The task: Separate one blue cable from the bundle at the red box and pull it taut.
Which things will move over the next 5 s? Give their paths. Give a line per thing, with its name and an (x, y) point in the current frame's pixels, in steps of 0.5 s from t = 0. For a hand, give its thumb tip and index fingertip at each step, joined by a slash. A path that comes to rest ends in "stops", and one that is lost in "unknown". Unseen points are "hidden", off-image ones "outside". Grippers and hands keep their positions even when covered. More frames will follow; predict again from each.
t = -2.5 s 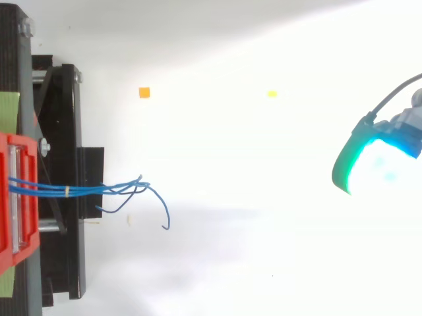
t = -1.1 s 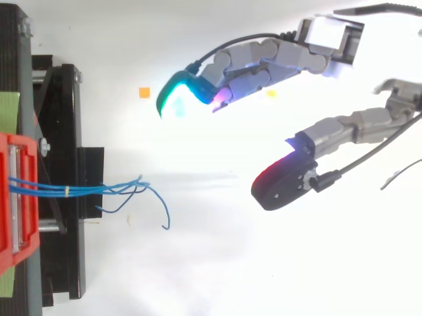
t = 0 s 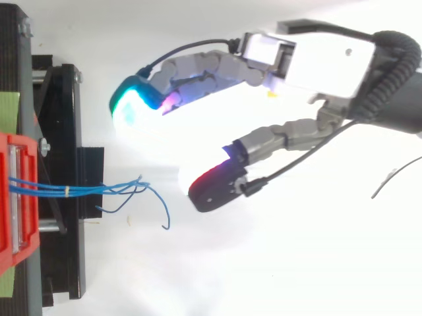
long blue cable: (105, 188) (105, 188) (105, 188) (105, 188) (105, 188) (105, 188) (105, 188) (107, 189) (109, 191) (112, 193) (106, 198)
robot hand: (187, 197)/(125, 134) (156, 200)/(106, 148) (156, 207)/(112, 169) (137, 219)/(98, 186) (131, 225)/(95, 192) (124, 224)/(91, 197) (118, 217)/(87, 201) (114, 214)/(84, 202) (114, 221)/(80, 207) (113, 228)/(77, 213) (107, 237)/(71, 222)

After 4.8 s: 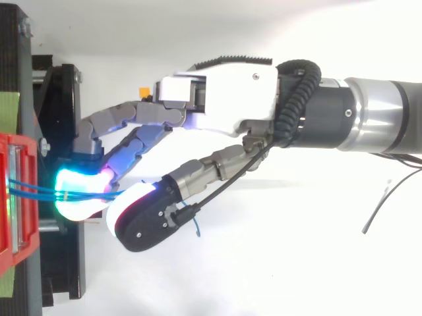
long blue cable: (113, 194) (105, 196) (108, 185) (108, 179) (109, 171) stops
bundle of blue cables: (85, 196) (85, 197) (86, 189) (87, 182) (88, 176) stops
robot hand: (113, 232)/(75, 216) (103, 241)/(72, 226) (103, 234)/(75, 219) (107, 236)/(78, 220) (105, 229)/(79, 213) (102, 205)/(78, 192) (99, 203)/(73, 189) (96, 203)/(70, 190) (96, 210)/(74, 199) (98, 204)/(77, 199) (98, 192)/(79, 190)

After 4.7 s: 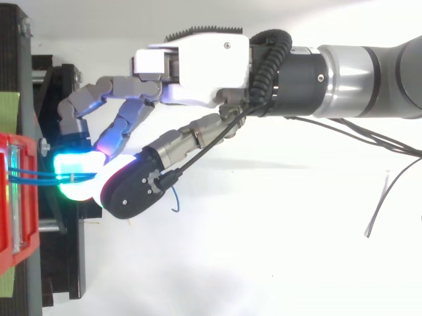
long blue cable: (108, 174) (108, 174) (108, 184) (107, 188) (106, 193) (105, 199) (104, 203) (105, 202) (110, 201) (110, 206) (112, 204)
bundle of blue cables: (88, 178) (88, 178) (87, 188) (87, 191) (87, 195) (87, 201) (88, 205) (88, 204) (88, 204) (89, 209) (91, 208)
robot hand: (99, 199)/(78, 196) (97, 188)/(79, 186) (91, 202)/(75, 200) (96, 212)/(75, 205) (100, 219)/(76, 211) (102, 226)/(77, 219) (104, 231)/(78, 225) (100, 226)/(77, 223) (99, 230)/(74, 223) (106, 241)/(81, 227) (104, 237)/(88, 227)

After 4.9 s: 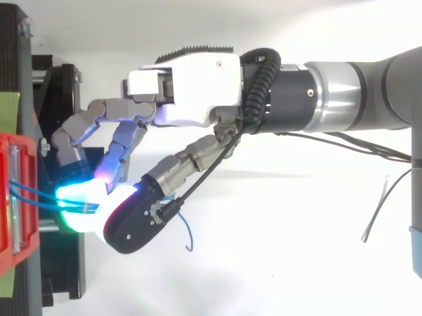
long blue cable: (113, 203) (109, 206) (112, 203) (115, 199) (114, 196) (115, 195) (115, 195) (119, 192) (119, 190) (119, 196) (118, 203)
bundle of blue cables: (91, 209) (90, 206) (91, 205) (92, 203) (93, 201) (93, 200) (93, 200) (94, 198) (94, 197) (94, 203) (93, 207)
robot hand: (101, 234)/(87, 227) (116, 249)/(94, 225) (115, 247)/(98, 224) (109, 240)/(101, 223) (115, 243)/(104, 221) (112, 239)/(105, 220) (127, 254)/(107, 219) (106, 229)/(111, 217) (124, 252)/(115, 216) (102, 221)/(105, 222) (109, 242)/(105, 221)

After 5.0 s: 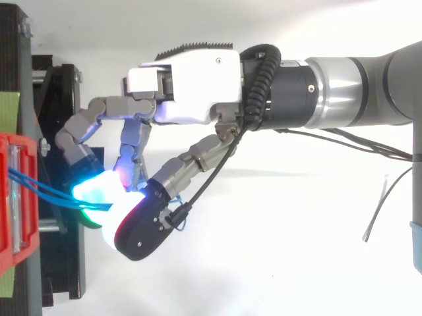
long blue cable: (118, 203) (118, 202) (119, 200) (119, 199) (119, 202) (119, 202) (119, 198) (120, 193) (120, 189) (120, 180) (123, 174)
bundle of blue cables: (93, 207) (93, 212) (92, 215) (92, 217) (92, 220) (91, 223) (91, 224) (92, 222) (92, 221) (93, 210) (93, 202)
robot hand: (109, 242)/(105, 221) (121, 251)/(108, 220) (128, 256)/(112, 218) (129, 255)/(113, 217) (119, 246)/(107, 219) (109, 237)/(103, 220) (103, 231)/(101, 219) (101, 223)/(99, 219) (102, 217)/(99, 219) (98, 201)/(103, 207) (100, 191)/(110, 197)

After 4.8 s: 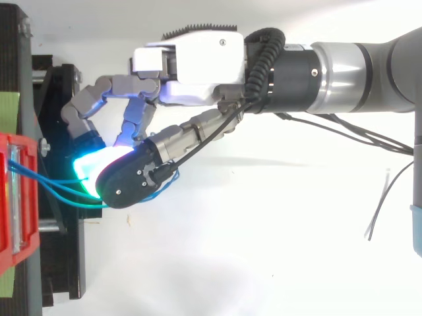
long blue cable: (121, 173) (126, 176) (131, 178) (134, 179) (135, 178) (135, 182) (136, 191) (149, 198) (165, 204) (170, 211) (171, 217)
bundle of blue cables: (93, 201) (93, 203) (92, 204) (93, 203) (93, 202) (93, 205) (92, 209) (97, 206) (103, 201) stops
robot hand: (94, 189)/(106, 198) (108, 195)/(116, 196) (123, 201)/(126, 194) (136, 208)/(133, 191) (141, 210)/(135, 191) (135, 206)/(137, 195) (138, 214)/(142, 203) (180, 221)/(181, 208) (231, 226)/(228, 213) (232, 231)/(228, 218) (231, 234)/(226, 220)

